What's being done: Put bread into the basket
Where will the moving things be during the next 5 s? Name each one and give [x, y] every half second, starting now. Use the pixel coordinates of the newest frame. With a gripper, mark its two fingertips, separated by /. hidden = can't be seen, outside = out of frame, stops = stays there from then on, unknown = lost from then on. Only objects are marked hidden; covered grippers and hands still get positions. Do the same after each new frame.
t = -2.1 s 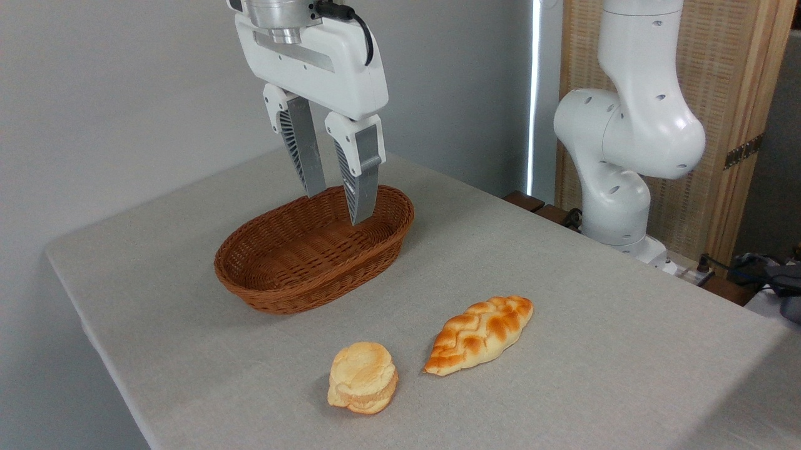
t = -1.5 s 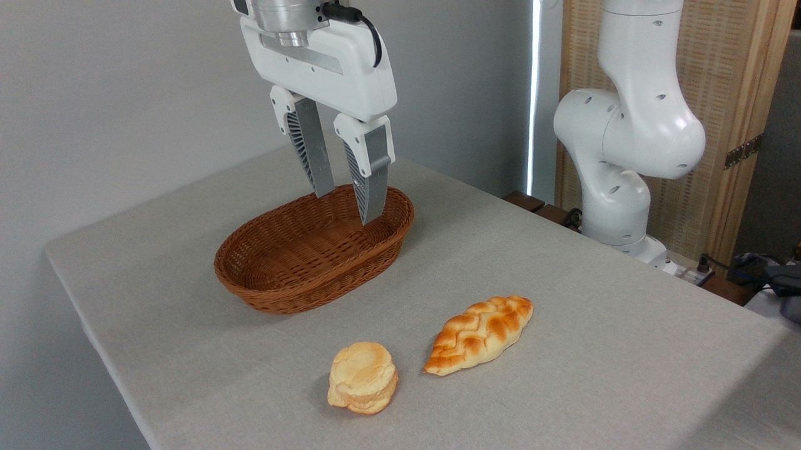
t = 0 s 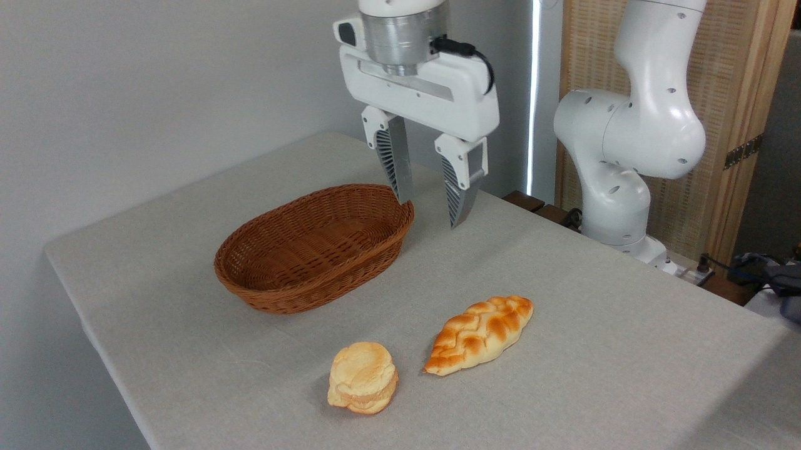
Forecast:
robot gripper: [404, 202]/[456, 228] [431, 228]/[479, 259] [457, 254]/[503, 291] [462, 273]/[507, 313] [456, 286]/[500, 326] [462, 292]/[505, 331] [469, 297]/[509, 336] [474, 302]/[510, 341] [481, 314]/[513, 349] [478, 314]/[508, 350] [474, 316]/[501, 352]

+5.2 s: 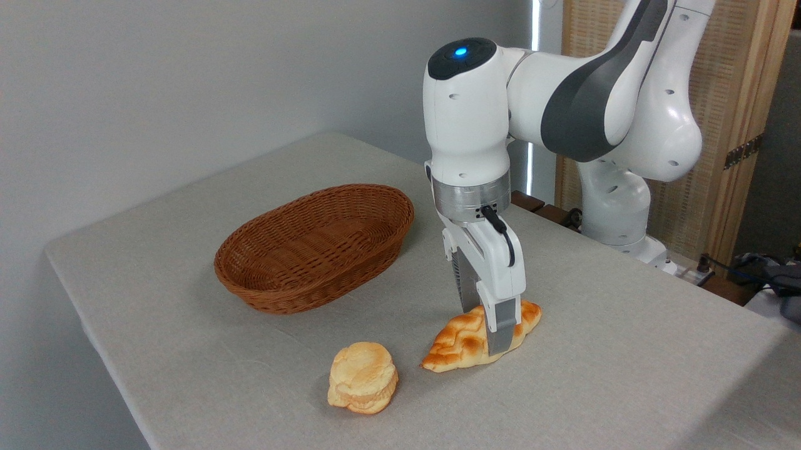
braided bread loaf: [482, 335] [482, 335] [481, 334] [473, 328] [417, 296] [353, 243] [314, 240] [298, 245] [290, 244] [283, 243] [296, 259]
robot gripper: [472, 316]/[498, 352] [472, 316]/[497, 352] [474, 320]/[494, 347] [465, 316]/[483, 336] [411, 281]/[431, 299] [348, 224]/[368, 238] [307, 222]/[328, 233] [289, 226]/[312, 238] [274, 218]/[310, 235] [259, 210]/[308, 231] [250, 200]/[298, 227]

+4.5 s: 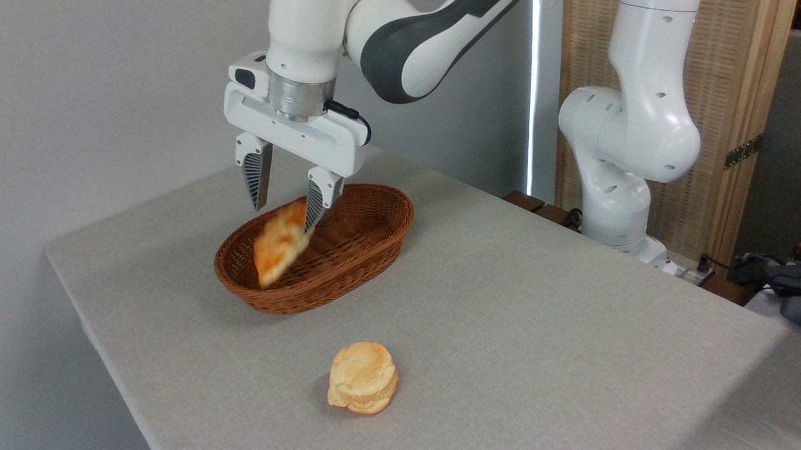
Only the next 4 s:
braided bread loaf: [283, 243] [296, 259] [302, 265] stops
robot gripper: [259, 210]/[308, 231] [250, 200]/[298, 227] [284, 182]/[330, 208] [306, 194]/[355, 213] [302, 206]/[352, 224] [299, 202]/[346, 223] [305, 199]/[358, 220] [301, 198]/[352, 220] [298, 198]/[348, 220]

